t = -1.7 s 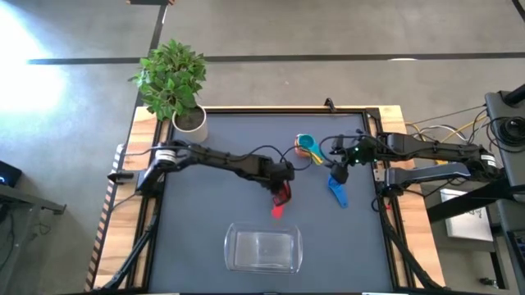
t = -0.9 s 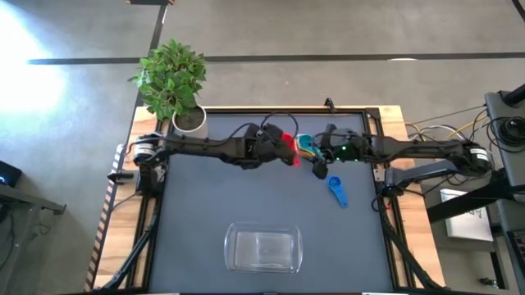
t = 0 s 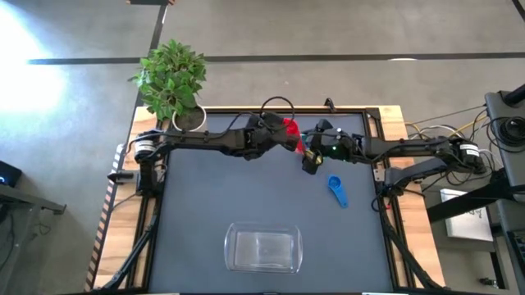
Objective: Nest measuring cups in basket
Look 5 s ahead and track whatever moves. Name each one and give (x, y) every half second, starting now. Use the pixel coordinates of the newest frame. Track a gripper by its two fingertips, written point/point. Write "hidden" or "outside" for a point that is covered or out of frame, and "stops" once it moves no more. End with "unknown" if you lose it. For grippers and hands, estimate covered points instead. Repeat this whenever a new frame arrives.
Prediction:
red measuring cup: (294, 133) (295, 129) (295, 126) (295, 123) (295, 123) (293, 122) (294, 123) (299, 128) (311, 140) stops
robot's left gripper: (284, 122)/(284, 122) (287, 119)/(287, 119) (286, 116)/(286, 116) (285, 115)/(285, 115) (284, 114)/(284, 114) (284, 114)/(284, 114) (284, 114)/(286, 115) (284, 120)/(290, 123) (287, 132)/(292, 138) (288, 144)/(293, 151) (278, 148)/(282, 155)
robot's right gripper: (294, 152)/(302, 134) (293, 143)/(303, 125) (298, 133)/(309, 118) (296, 133)/(308, 119) (292, 135)/(303, 122) (295, 132)/(299, 127) (296, 133)/(297, 130) (305, 135)/(305, 135) (318, 151)/(318, 151) (316, 150)/(316, 150) (313, 150)/(313, 150)

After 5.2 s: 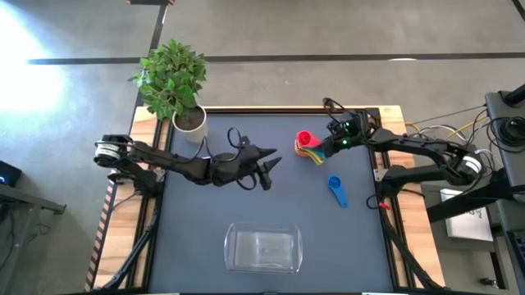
blue measuring cup: (337, 190) (337, 190) (337, 190) (337, 190) (337, 190) (335, 188) (324, 171) (313, 149) stops
robot's left gripper: (277, 150)/(281, 157) (278, 152)/(282, 159) (275, 156)/(279, 163) (258, 164)/(260, 172) (254, 170)/(256, 177) (247, 169)/(249, 177) (234, 167)/(235, 174) stops
robot's right gripper: (312, 148)/(312, 148) (315, 151)/(318, 149) (333, 160)/(339, 153) (343, 178)/(350, 171) (339, 179)/(345, 173) (336, 180)/(337, 178) (322, 160)/(322, 159) (311, 138)/(311, 137) (306, 133)/(307, 131) (315, 148)/(319, 139) (312, 156)/(318, 143)

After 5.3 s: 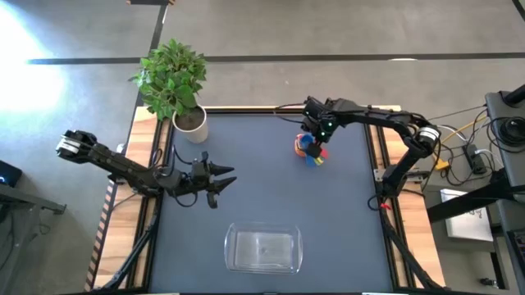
blue measuring cup: (308, 148) (308, 148) (309, 147) (316, 154) (326, 165) (326, 167) (326, 167) (326, 167) (326, 165) (323, 158) (321, 152)
robot's right gripper: (308, 154)/(315, 141) (307, 152)/(317, 140) (306, 154)/(316, 141) (308, 152)/(320, 140) (309, 145)/(320, 132) (329, 161)/(343, 149) (333, 168)/(348, 161) (334, 162)/(344, 159) (336, 160)/(338, 159) (340, 166)/(340, 166) (331, 154)/(331, 154)

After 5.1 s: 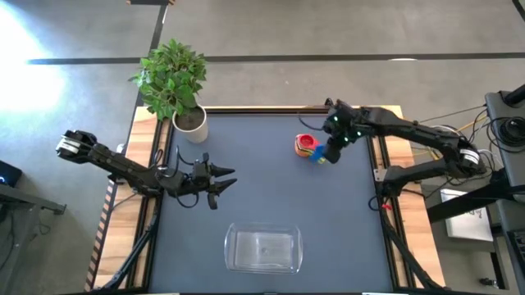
blue measuring cup: (321, 151) (316, 146) (312, 142) (308, 141) (304, 142) stops
robot's right gripper: (326, 146)/(326, 146) (318, 140)/(318, 140) (314, 137)/(314, 136) (313, 128)/(313, 128) (312, 124)/(312, 124) (306, 119)/(308, 116) (301, 121)/(303, 117) (296, 135)/(297, 130) (290, 150)/(291, 145) (284, 147)/(285, 141) (290, 150)/(291, 145)

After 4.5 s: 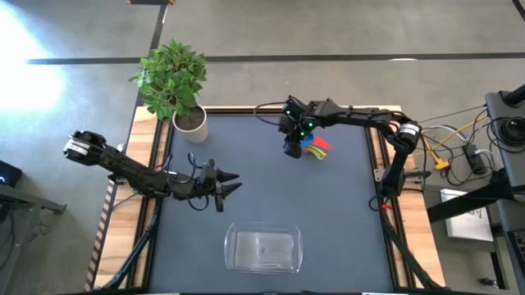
robot's right gripper: (284, 147)/(285, 141) (290, 150)/(291, 145) (305, 157)/(306, 152) (314, 143)/(317, 136) (317, 150)/(325, 134) (315, 147)/(324, 130) (311, 148)/(322, 132) (314, 151)/(323, 134) (316, 155)/(323, 138) (317, 152)/(323, 135) (320, 148)/(323, 132)

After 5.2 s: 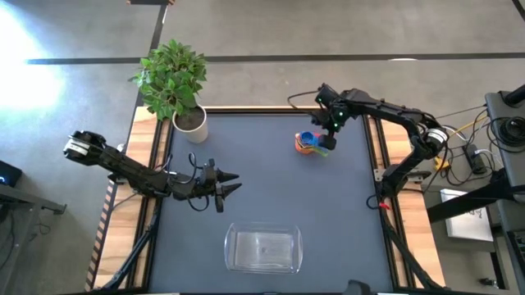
red measuring cup: (313, 138) (313, 139) (312, 140) (310, 140) (308, 141) (307, 142) (306, 143) (304, 143) (300, 146) (295, 149) (292, 157)
blue measuring cup: (312, 139) (312, 139) (310, 140) (308, 140) (306, 141) (305, 142) (304, 143) (303, 143) (299, 146) (295, 149) (292, 157)
teal measuring cup: (311, 142) (311, 142) (310, 142) (308, 142) (306, 142) (305, 143) (304, 144) (303, 145) (298, 148) (294, 150) (290, 158)
yellow measuring cup: (309, 144) (309, 144) (308, 143) (307, 144) (305, 144) (303, 145) (302, 146) (301, 147) (297, 149) (293, 152) (289, 160)
orange measuring cup: (307, 146) (307, 146) (307, 146) (305, 146) (303, 146) (302, 147) (301, 147) (299, 148) (295, 151) (291, 154) (287, 162)
robot's left gripper: (240, 177)/(242, 184) (241, 179)/(242, 186) (241, 180)/(242, 187) (241, 180)/(242, 187) (241, 180)/(242, 187) (241, 180)/(242, 187) (240, 178)/(241, 185) (240, 178)/(241, 185) (238, 177)/(240, 184) (238, 176)/(239, 183) (226, 172)/(226, 178)
robot's right gripper: (319, 145)/(323, 130) (316, 151)/(319, 137) (314, 154)/(317, 138) (314, 155)/(319, 140) (316, 150)/(317, 144) (316, 150)/(317, 144) (315, 148)/(316, 142) (313, 151)/(315, 145) (310, 156)/(311, 151) (305, 159)/(305, 154) (304, 159)/(305, 153)

